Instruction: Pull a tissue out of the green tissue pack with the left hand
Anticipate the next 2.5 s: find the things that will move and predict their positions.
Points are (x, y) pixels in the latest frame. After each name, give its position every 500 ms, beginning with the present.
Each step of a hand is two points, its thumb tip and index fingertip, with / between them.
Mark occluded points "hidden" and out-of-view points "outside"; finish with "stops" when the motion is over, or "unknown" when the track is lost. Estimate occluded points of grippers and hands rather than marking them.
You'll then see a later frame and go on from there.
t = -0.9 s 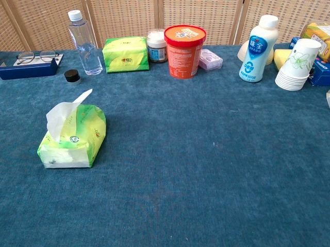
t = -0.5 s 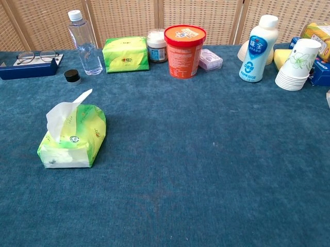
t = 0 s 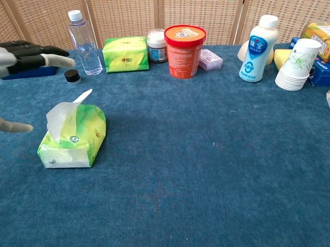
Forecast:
opened green tissue pack: (74, 137) (74, 137) (73, 137) (68, 137) (64, 138) (64, 138)
white tissue: (62, 115) (75, 113) (65, 104) (35, 68) (3, 81) (5, 132)
left hand: (32, 128)/(74, 63) (70, 125)/(104, 86) (55, 92)/(66, 80) outside outside outside

